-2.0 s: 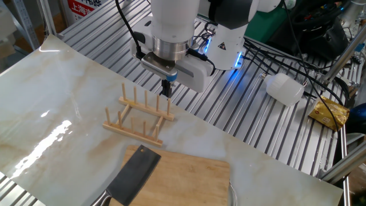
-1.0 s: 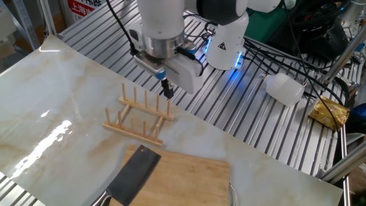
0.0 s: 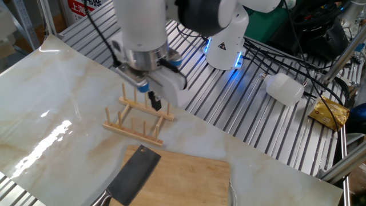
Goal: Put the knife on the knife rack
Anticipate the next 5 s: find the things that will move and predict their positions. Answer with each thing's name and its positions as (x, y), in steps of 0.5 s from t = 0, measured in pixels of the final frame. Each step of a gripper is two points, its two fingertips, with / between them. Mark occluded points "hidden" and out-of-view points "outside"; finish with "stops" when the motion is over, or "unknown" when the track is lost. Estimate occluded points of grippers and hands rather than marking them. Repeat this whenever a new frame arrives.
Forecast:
gripper: (157, 108)/(157, 108) (150, 111)/(150, 111) (149, 111)/(149, 111) (150, 111)/(150, 111) (150, 111)/(150, 111) (149, 117)/(149, 117) (144, 128)/(144, 128) (144, 128)/(144, 128) (133, 138)/(133, 138) (126, 144)/(126, 144) (120, 150)/(120, 150)

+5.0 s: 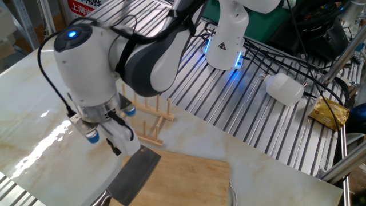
gripper: (119, 152)/(119, 152) (114, 158)/(114, 158) (113, 160)/(113, 160) (113, 160)/(113, 160) (114, 160)/(114, 160) (114, 159)/(114, 159) (114, 160)/(114, 160) (114, 165)/(114, 165) (114, 165)/(114, 165) (114, 165)/(114, 165) (108, 159)/(121, 174)

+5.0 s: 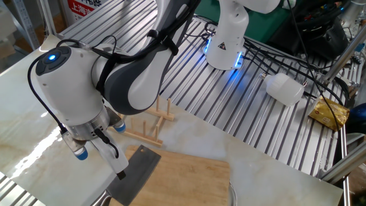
gripper: (111, 163)/(117, 169) (105, 163)/(121, 181) (105, 170)/(120, 187) (101, 176)/(117, 193) (101, 178)/(117, 195) (101, 181)/(117, 198) (103, 185)/(118, 201) (105, 188)/(120, 204) (107, 191)/outside stops

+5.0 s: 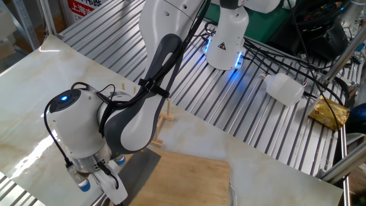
steel cleaver knife: (125, 183) (129, 186) (134, 189) (134, 189) (133, 190) (133, 190) stops
gripper: (107, 192)/outside (107, 192)/outside (107, 192)/outside (112, 198)/(117, 203) (112, 195)/(115, 199) (110, 189)/(113, 193) (111, 187)/(113, 190) (105, 187)/(107, 189) stops

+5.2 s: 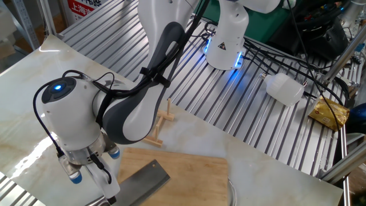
steel cleaver knife: (130, 190) (130, 190) (130, 190) (130, 190) (130, 190) (130, 190) (130, 191) (130, 192) (130, 193) (131, 195) (133, 198)
gripper: (105, 188)/(106, 189) (99, 184)/(113, 203) (98, 190)/outside (101, 194)/outside (101, 199)/outside (100, 201)/outside (100, 201)/outside (102, 205)/outside stops

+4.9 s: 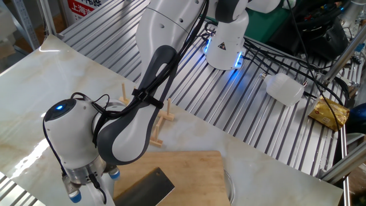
steel cleaver knife: (133, 198) (133, 198) (133, 198) (132, 197) (132, 195) (133, 192) (135, 185) (136, 174) (137, 163) (138, 154) (140, 141)
gripper: (102, 205)/outside outside outside outside (105, 202)/outside (107, 198)/(110, 204) (110, 190)/(113, 196) (114, 179)/(117, 184) (116, 168)/(119, 173) (117, 157)/(120, 162) (119, 145)/(123, 150)

